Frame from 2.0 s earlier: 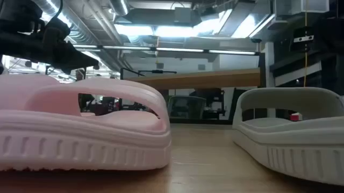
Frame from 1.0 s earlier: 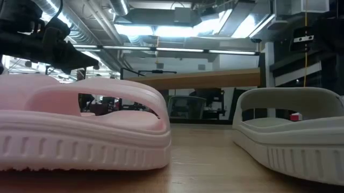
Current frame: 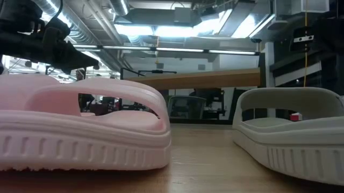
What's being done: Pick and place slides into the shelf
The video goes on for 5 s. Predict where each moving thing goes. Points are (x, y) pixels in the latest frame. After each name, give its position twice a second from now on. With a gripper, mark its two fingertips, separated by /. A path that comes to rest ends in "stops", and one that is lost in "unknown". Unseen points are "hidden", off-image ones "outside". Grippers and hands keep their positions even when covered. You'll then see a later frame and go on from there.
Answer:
robot's left gripper: (98, 64)/(98, 64) (98, 64)/(98, 64) (98, 64)/(98, 64) (98, 64)/(98, 64) (98, 64)/(98, 64) (98, 64)/(98, 64) (98, 64)/(98, 64) (98, 64)/(98, 64) (98, 64)/(98, 64) (97, 61)/(97, 61) (82, 47)/(82, 47)

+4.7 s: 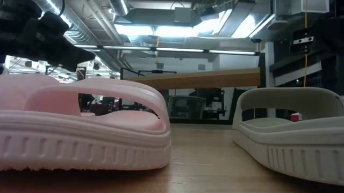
robot's left gripper: (94, 57)/(94, 57) (82, 47)/(82, 47) (78, 44)/(78, 44) (78, 44)/(78, 44) (79, 44)/(79, 44) (74, 12)/(74, 12) (73, 20)/(73, 20) (74, 23)/(74, 23) (82, 14)/(82, 14) (63, 41)/(63, 41) (41, 15)/(41, 15)
robot's right gripper: (319, 16)/(317, 17) (329, 9)/(327, 10) (329, 8)/(327, 9) (328, 4)/(326, 5) outside outside outside outside outside stops

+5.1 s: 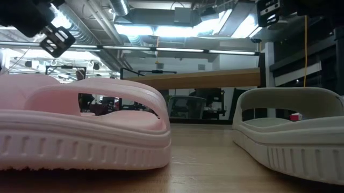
robot's left gripper: (32, 12)/(32, 12) (24, 8)/(24, 8) (30, 11)/(30, 11) (21, 14)/(21, 14) (37, 31)/(37, 31) (51, 41)/(35, 26) (39, 61)/(18, 42) (15, 64)/outside (6, 77)/outside (11, 61)/outside (30, 87)/(4, 69)

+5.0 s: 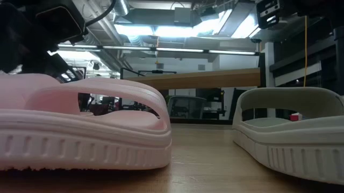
pink slide sandal: (33, 112) (33, 112) (33, 112) (32, 106) (33, 107) (42, 106) (56, 93) (78, 65) (97, 49) (115, 43) (134, 45)
robot's left gripper: (30, 87)/(4, 69) (17, 85)/outside (6, 84)/outside outside outside (13, 82)/(13, 82) (49, 73)/(49, 73) (80, 36)/(80, 36) (95, 25)/(95, 25) (111, 17)/(111, 17) (132, 29)/(132, 29)

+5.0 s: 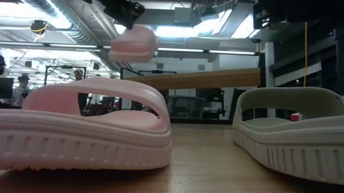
pink slide sandal: (134, 45) (147, 58) (146, 64) (147, 65) (148, 65) (149, 65) (148, 68) (146, 70) stops
robot's left gripper: (132, 29)/(132, 29) (144, 44)/(144, 44) (144, 54)/(144, 54) (145, 55)/(145, 55) (148, 55)/(148, 55) (148, 55)/(148, 55) (148, 63)/(148, 63) stops
robot's right gripper: outside (251, 6)/(249, 6) (247, 12)/(246, 13) stops

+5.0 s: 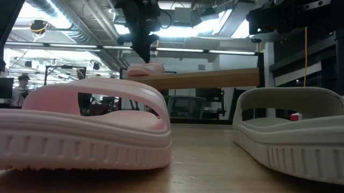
robot's left gripper: (148, 63)/(148, 63) (151, 62)/(151, 62) (152, 62)/(150, 62) (153, 57)/(151, 58) (155, 42)/(155, 42) (158, 26)/(158, 26) (159, 13)/(159, 13) (150, 36)/(150, 36) (153, 26)/(153, 26) (143, 23)/(143, 23) outside
robot's right gripper: (247, 12)/(246, 12) (247, 12)/(246, 12) (247, 12)/(246, 12) (247, 12)/(246, 12) (247, 12)/(246, 12) (247, 12)/(246, 12) (249, 10)/(249, 10) outside/(264, 0) (267, 4)/(265, 5) stops

